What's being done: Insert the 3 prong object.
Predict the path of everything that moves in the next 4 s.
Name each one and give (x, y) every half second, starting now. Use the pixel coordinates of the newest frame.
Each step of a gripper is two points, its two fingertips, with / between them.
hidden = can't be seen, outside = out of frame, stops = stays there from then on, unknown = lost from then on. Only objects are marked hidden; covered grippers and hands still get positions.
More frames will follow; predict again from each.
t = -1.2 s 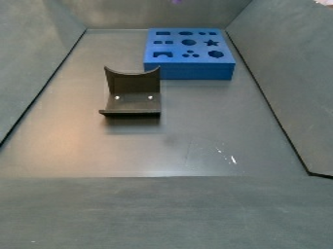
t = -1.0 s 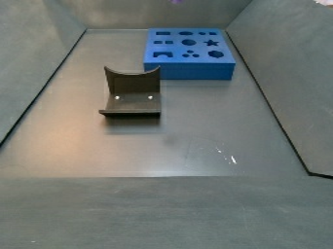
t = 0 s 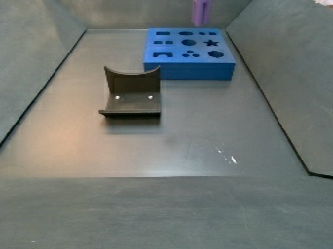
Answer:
purple three-prong peg: (201, 12) (207, 16) (201, 20) (195, 25) (194, 26) (193, 26) (193, 26) (192, 26) (191, 30)
robot gripper: outside outside outside (189, 2)/(206, 4) (188, 4)/(205, 7) (188, 7)/(205, 10) (187, 11)/(204, 14) (187, 14)/(204, 18) (186, 25)/(202, 29)

